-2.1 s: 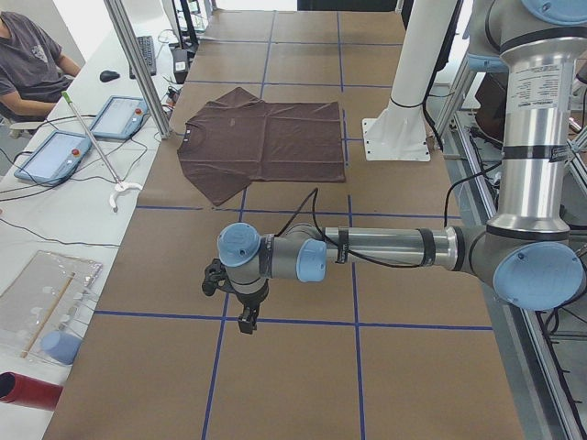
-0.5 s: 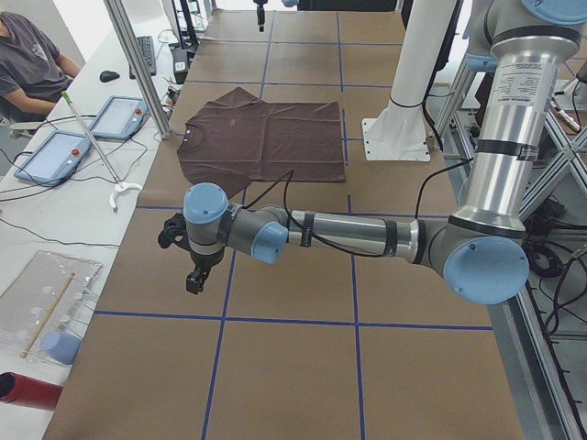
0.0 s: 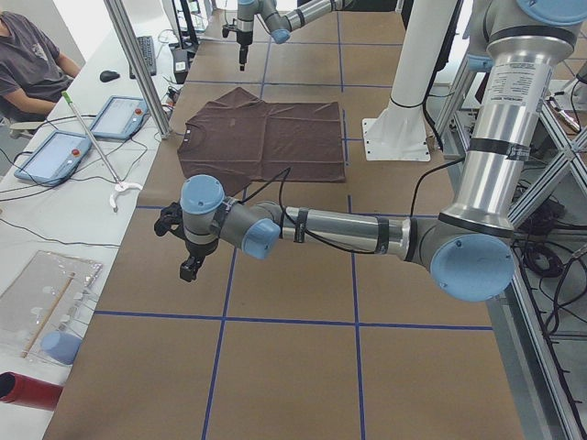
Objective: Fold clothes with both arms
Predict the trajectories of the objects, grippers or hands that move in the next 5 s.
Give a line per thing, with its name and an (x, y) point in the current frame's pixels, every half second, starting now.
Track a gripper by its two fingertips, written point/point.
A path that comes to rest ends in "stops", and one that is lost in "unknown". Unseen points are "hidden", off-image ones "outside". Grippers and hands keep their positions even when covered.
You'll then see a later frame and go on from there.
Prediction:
robot's left gripper: (193, 276)/(211, 251) (191, 275)/(210, 249) (191, 275)/(210, 249) (192, 275)/(210, 250) (191, 275)/(209, 249) (189, 274)/(207, 248) (185, 273)/(204, 247) (183, 273)/(201, 248) (182, 274)/(200, 248) (176, 249)/(192, 226) (196, 213)/(203, 192)
robot's right gripper: (243, 70)/(245, 63) (242, 88)/(244, 79) (239, 92)/(242, 83) (239, 93)/(242, 85) (240, 94)/(242, 87) (239, 92)/(239, 90) (234, 90)/(234, 90) (230, 104)/(230, 104) (232, 120)/(232, 118) (235, 116)/(235, 106) (241, 89)/(243, 79)

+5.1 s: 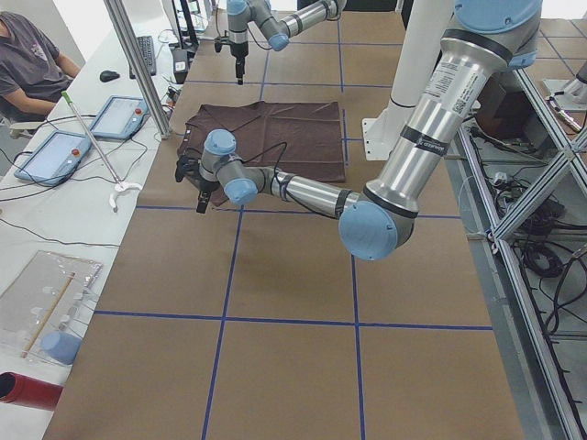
robot's left gripper: (199, 211)/(205, 191) (215, 206)/(217, 186) (216, 204)/(217, 186) (216, 207)/(217, 190) (216, 210)/(217, 195) (216, 207)/(216, 198) (215, 194)/(216, 193) (213, 158)/(213, 158) (219, 150)/(219, 150) (223, 150)/(223, 137) (238, 151)/(239, 134)
robot's right gripper: (242, 85)/(243, 76) (242, 72)/(244, 63) (243, 71)/(245, 63) (243, 72)/(245, 63) (243, 72)/(245, 64) (243, 72)/(245, 64) (244, 72)/(246, 64) (244, 73)/(246, 64) (247, 75)/(248, 67) (248, 76)/(249, 68) (270, 82)/(272, 74)

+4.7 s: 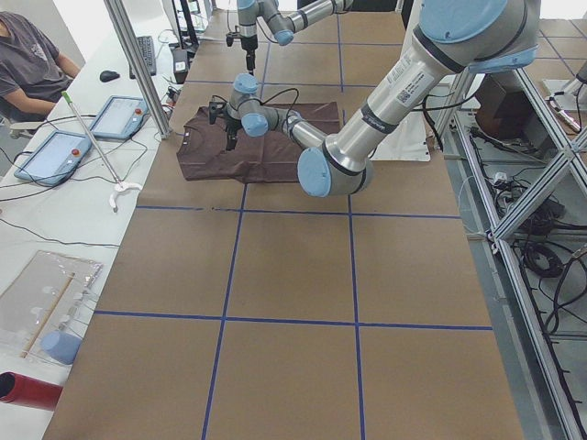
robot's left gripper: (227, 150)/(227, 133) (243, 151)/(244, 134) (251, 146)/(254, 128) (253, 142)/(255, 123) (253, 141)/(255, 122) (253, 140)/(255, 122) (253, 140)/(255, 121) (253, 142)/(256, 123) (289, 166)/(286, 147) (336, 181)/(328, 164) (348, 182)/(339, 168)
robot's right gripper: (251, 77)/(253, 69) (280, 84)/(282, 77) (310, 94)/(312, 86) (326, 104)/(327, 94) (334, 108)/(334, 98) (336, 109)/(336, 101) (335, 106)/(335, 103) (334, 103)/(334, 103) (329, 98)/(329, 98) (327, 95)/(327, 95) (325, 94)/(325, 94)

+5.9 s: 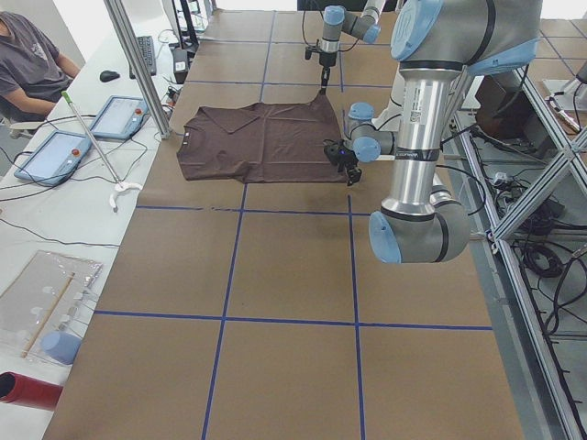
dark brown T-shirt: (262, 142) (263, 142) (263, 141) (266, 141) (275, 138) (284, 136) (282, 136) (270, 139) (258, 142) (254, 143) (251, 142)
robot's left gripper: (349, 185)/(340, 173) (348, 186)/(340, 174) (346, 181)/(343, 177) (346, 169)/(346, 168) (350, 157)/(350, 157) (361, 144)/(360, 143) (359, 137)/(359, 136) (312, 131)/(312, 131) (264, 147)/(264, 146) (235, 158)/(235, 157) (223, 164)/(223, 163)
robot's right gripper: (323, 93)/(323, 93) (323, 93)/(323, 93) (323, 93)/(323, 93) (323, 92)/(323, 92) (330, 83)/(330, 83) (350, 76)/(350, 76) (341, 72)/(341, 72) (300, 71)/(300, 71) (263, 77)/(263, 77) (240, 84)/(240, 84) (232, 84)/(232, 84)

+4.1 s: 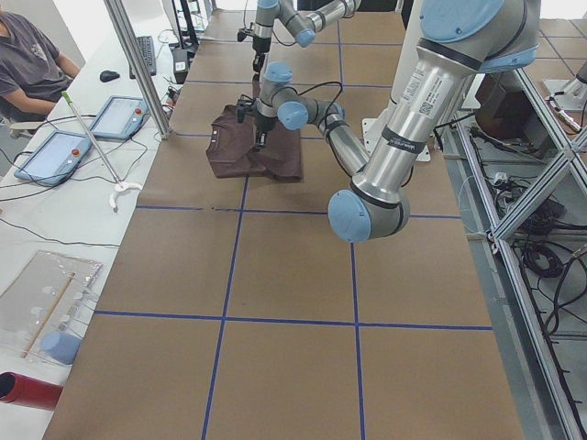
robot's left gripper: (257, 151)/(257, 150) (231, 158)/(231, 158) (222, 165)/(222, 164) (221, 165)/(221, 164) (220, 161)/(220, 160) (218, 162)/(218, 150) (217, 160)/(218, 143) (218, 159)/(219, 141) (218, 158)/(219, 141) (218, 156)/(219, 139) (219, 153)/(220, 135)
robot's right gripper: (258, 79)/(258, 79) (237, 85)/(237, 84) (231, 84)/(231, 83) (227, 86)/(227, 85) (226, 88)/(226, 87) (230, 91)/(234, 87) (261, 98)/(265, 91) (276, 104)/(279, 96) (281, 106)/(284, 97) (285, 107)/(287, 101) (289, 103)/(289, 103)

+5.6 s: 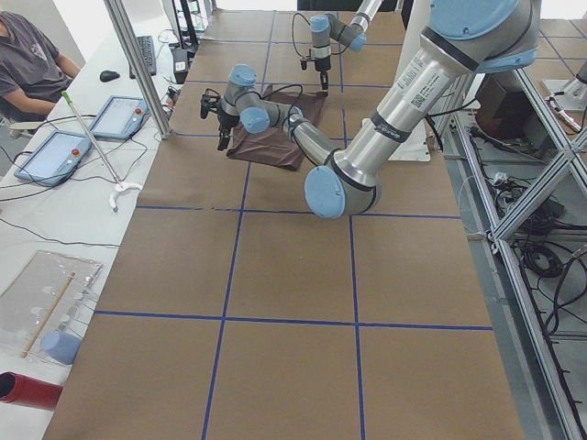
dark brown T-shirt: (277, 129) (296, 124) (314, 118) (314, 118) (314, 118) (314, 118) (312, 120) (303, 125) (293, 131) (278, 136) (269, 138)
robot's left gripper: (220, 150)/(221, 132) (221, 150)/(223, 132) (254, 156)/(253, 138) (303, 158)/(295, 142) (313, 160)/(305, 148) (312, 160)/(308, 154) (311, 155)/(311, 155) (298, 158)/(298, 157) (251, 159)/(251, 158) (218, 146)/(218, 146) (209, 151)/(207, 142)
robot's right gripper: (325, 97)/(325, 96) (371, 92)/(371, 92) (356, 87)/(356, 82) (320, 74)/(323, 71) (313, 72)/(317, 69) (312, 72)/(316, 69) (311, 73)/(315, 70) (311, 74)/(315, 70) (310, 75)/(314, 72) (309, 77)/(314, 73) (307, 80)/(311, 76)

